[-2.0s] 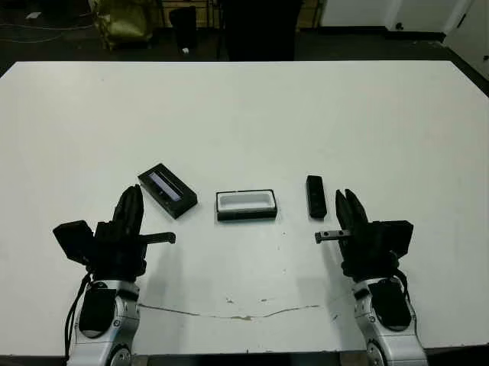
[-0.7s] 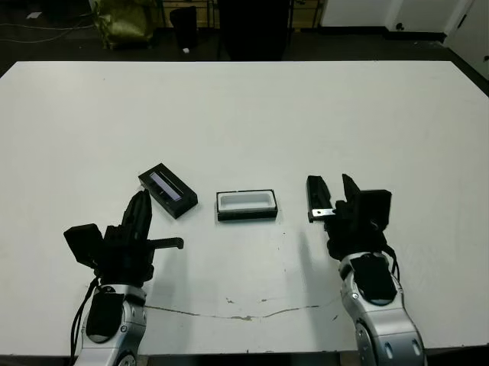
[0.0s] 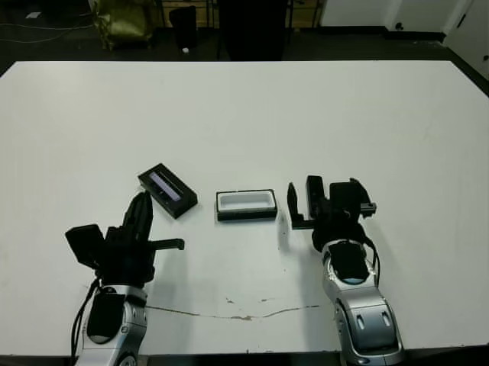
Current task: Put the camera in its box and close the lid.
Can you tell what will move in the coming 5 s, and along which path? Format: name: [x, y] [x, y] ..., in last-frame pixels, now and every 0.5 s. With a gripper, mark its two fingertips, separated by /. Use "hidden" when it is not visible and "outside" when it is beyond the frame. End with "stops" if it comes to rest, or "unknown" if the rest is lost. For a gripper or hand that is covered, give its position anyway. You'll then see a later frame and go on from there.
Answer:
small black camera: [316, 197] [316, 197] [316, 197] [316, 197] [319, 197] [319, 197] [323, 165] [309, 157] [285, 166] [261, 174] [255, 179]
right gripper: [291, 182]/[351, 178] [293, 185]/[350, 182] [294, 188]/[349, 186] [296, 191]/[348, 190] [311, 193]/[335, 191] [311, 193]/[334, 191] [315, 165]/[338, 159] [304, 158]/[321, 149] [281, 167]/[290, 154] [259, 176]/[258, 158] [254, 180]/[252, 163]

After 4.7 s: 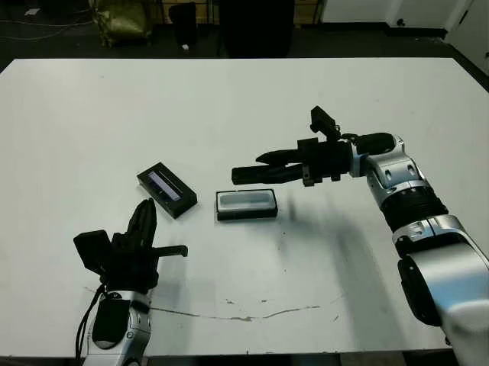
small black camera: [258, 175] [253, 181] [249, 188] [248, 189] [248, 190] [247, 194] [245, 199] stops
right gripper: [257, 176]/[255, 159] [253, 182]/[250, 166] [249, 189]/[245, 173] [248, 190]/[245, 175] [248, 191]/[245, 176] [247, 195]/[244, 180] [245, 202]/[243, 186] [243, 205]/[242, 189] [239, 209]/[237, 188] [238, 220]/[237, 178] [249, 188]/[266, 140]

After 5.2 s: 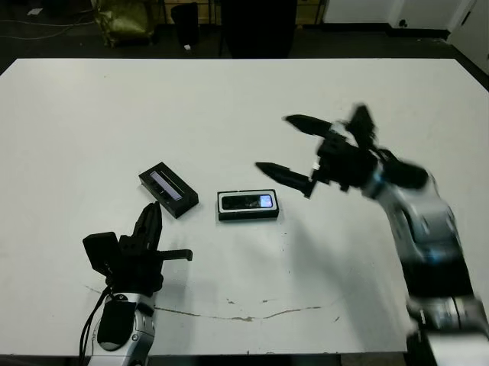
black box lid with purple stripe: [167, 191] [167, 191] [167, 191] [167, 191] [167, 191] [167, 191] [167, 191] [167, 191] [167, 191] [164, 194] [156, 199]
left gripper: [151, 203]/[158, 201] [145, 196]/[151, 195] [153, 112]/[161, 117] [176, 125]/[183, 125] [183, 139]/[189, 137] [180, 153]/[186, 150] [179, 163]/[185, 160] [186, 178]/[192, 175] [191, 190]/[196, 187] [186, 197]/[192, 195] [176, 210]/[182, 208]
right gripper: [255, 164]/[283, 117] [318, 205]/[342, 194] [340, 204]/[349, 201] [344, 202]/[354, 199] [347, 202]/[356, 199] [348, 203]/[357, 200] [347, 206]/[356, 203] stops

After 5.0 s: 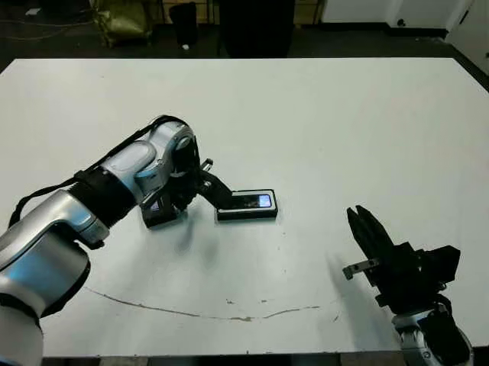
black box lid with purple stripe: [156, 199] [143, 200] [135, 200] [131, 201] stops
left gripper: [176, 210]/[182, 208] [161, 216]/[167, 214] [150, 218]/[155, 216] [143, 220]/[148, 218] [152, 214]/[157, 211] [210, 172]/[214, 165] [164, 174]/[191, 180] [118, 176]/[168, 194] [87, 175]/[149, 198] [92, 174]/[148, 192] [101, 172]/[151, 192]
right gripper: [348, 208]/[357, 205] [347, 210]/[356, 207] [348, 211]/[356, 208] [347, 211]/[356, 208] [345, 212]/[353, 209] [341, 213]/[349, 210] [339, 214]/[347, 211] stops

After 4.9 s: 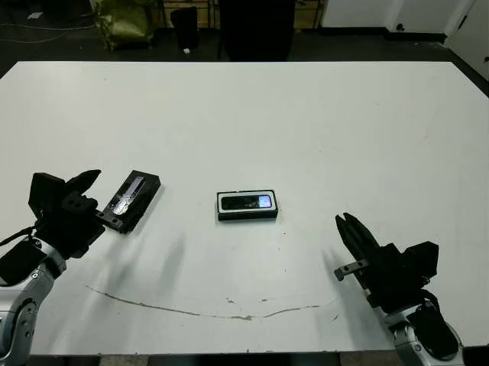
black box lid with purple stripe: [131, 201] [131, 201] [131, 201] [130, 200] [128, 199] [129, 199] [127, 198] [128, 198] [127, 198] [141, 162] [190, 160]
left gripper: [101, 170]/[151, 191] [102, 178]/[150, 198] [101, 185]/[148, 204] [100, 189]/[146, 208] [100, 189]/[145, 206] [104, 193]/[147, 207] [110, 190]/[145, 209] [116, 191]/[141, 212] [115, 192]/[139, 212] [127, 157]/[154, 181] [177, 149]/[196, 181]
right gripper: [336, 215]/[345, 213] [338, 215]/[346, 212] [339, 216]/[347, 213] [340, 216]/[348, 213] [341, 214]/[350, 212] [343, 213]/[352, 210] [345, 212]/[353, 209] [344, 212]/[352, 209] [347, 211]/[355, 209] [342, 215]/[350, 213] [339, 221]/[347, 219]

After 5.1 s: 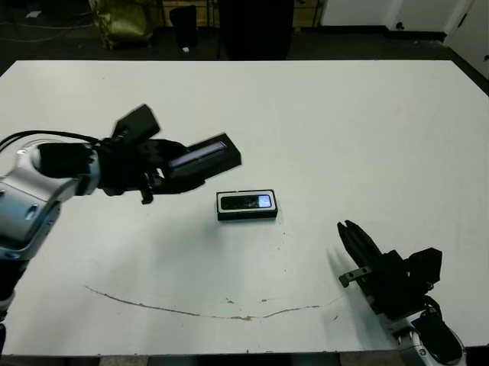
black box lid with purple stripe: [200, 159] [222, 188] [229, 189] [233, 168] [238, 177] [246, 183] [250, 188] [254, 192] [255, 196] [252, 196] [248, 197]
left gripper: [187, 148]/[205, 181] [209, 172]/[224, 205] [217, 172]/[231, 206] [223, 151]/[234, 186] [229, 156]/[235, 193] [236, 162]/[239, 198] [241, 166]/[241, 202] [246, 171]/[244, 206] [247, 174]/[244, 209] [243, 176]/[241, 210] [238, 177]/[238, 211]

